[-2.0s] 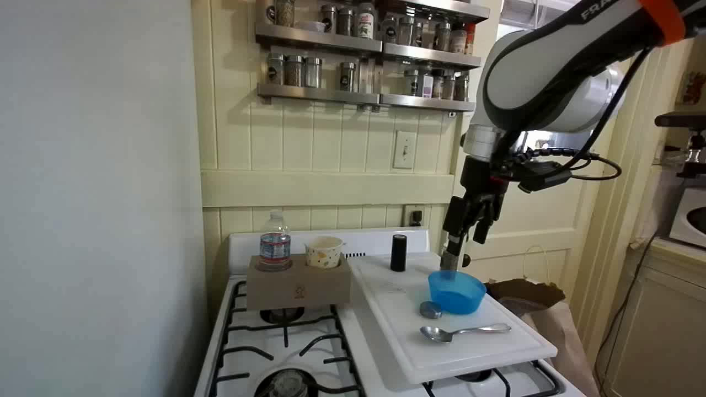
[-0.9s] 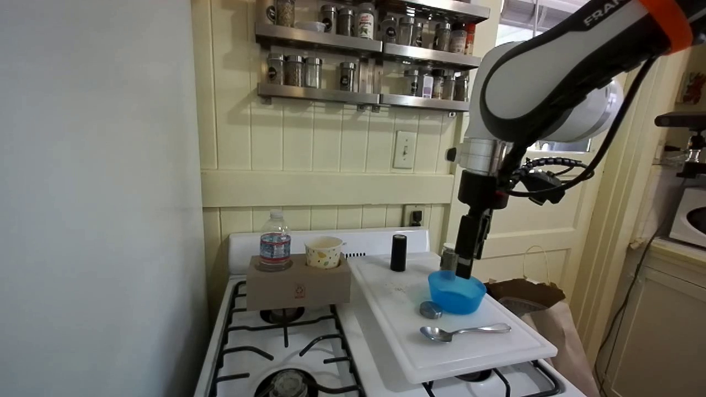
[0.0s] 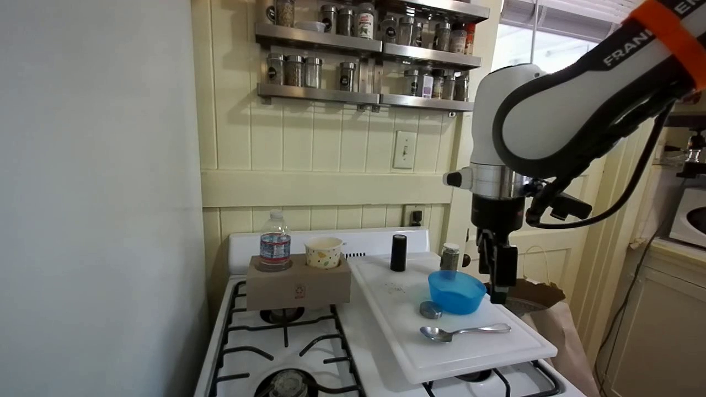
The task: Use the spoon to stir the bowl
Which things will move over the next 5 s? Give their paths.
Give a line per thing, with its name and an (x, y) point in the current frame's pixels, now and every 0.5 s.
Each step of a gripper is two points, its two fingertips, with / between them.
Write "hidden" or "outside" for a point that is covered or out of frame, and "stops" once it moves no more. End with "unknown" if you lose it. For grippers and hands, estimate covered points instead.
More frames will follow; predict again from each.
gripper: (484, 274)/(497, 302) (476, 286)/(495, 316) (448, 291)/(469, 323) (450, 303)/(473, 335) (450, 302)/(473, 334) (452, 310)/(476, 342) (457, 325)/(475, 349) (457, 324)/(470, 342) (455, 322)/(467, 339) (455, 329)/(460, 335) (451, 330)/(453, 333)

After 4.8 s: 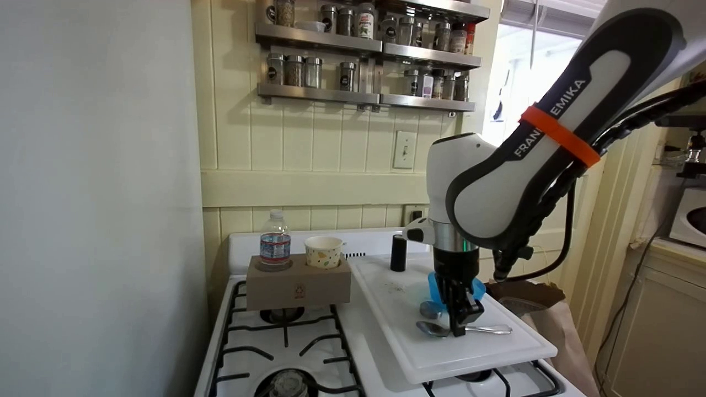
metal spoon: (462, 329) (454, 312) (496, 248) (509, 212) (499, 219) (489, 234) (475, 252) (458, 260) (449, 264) (452, 263) (462, 257)
blue plastic bowl: (457, 292) (457, 292) (457, 292) (457, 292) (457, 292) (457, 292) (456, 291) (446, 286) (434, 283) stops
gripper: (456, 331)/(458, 333) (447, 315)/(449, 318) (489, 255)/(492, 257) (504, 216)/(506, 218) (492, 229)/(494, 231) (491, 232)/(494, 234) (472, 258)/(474, 260) (457, 264)/(459, 266) (436, 269)/(438, 271) (444, 273)/(446, 275) (469, 260)/(471, 261)

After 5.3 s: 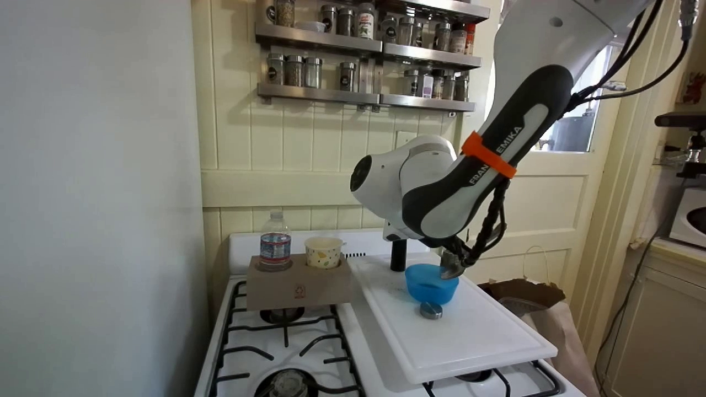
metal spoon: (469, 253) (462, 255) (448, 256) (441, 264) (455, 262) (451, 260) (445, 259) (438, 259) (433, 259) (431, 253) (425, 258)
blue plastic bowl: (431, 285) (436, 284) (437, 283) (428, 282) (425, 282) (424, 282) (424, 281) (419, 282) (412, 284) stops
gripper: (468, 255)/(471, 256) (460, 256)/(462, 257) (444, 257)/(446, 258) (432, 267)/(434, 268) (447, 268)/(449, 270) (460, 259)/(462, 261) (443, 262)/(446, 264) (430, 263)/(432, 265) (426, 264)/(428, 266) (427, 257)/(429, 259) (422, 260)/(424, 262)

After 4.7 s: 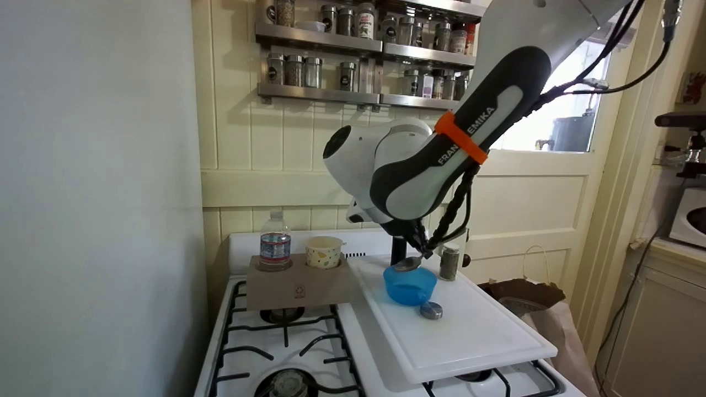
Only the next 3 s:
metal spoon: (429, 249) (422, 265) (423, 287) (433, 312) (441, 320) (447, 323) (453, 327)
round metal jar lid: (431, 310) (431, 310) (431, 310) (430, 309) (428, 305) (424, 301) (421, 297)
gripper: (426, 252)/(428, 254) (415, 269)/(417, 271) (418, 287)/(419, 290) (426, 312)/(427, 315) (441, 325)/(443, 328) (446, 324)/(453, 335) (433, 301)/(452, 327)

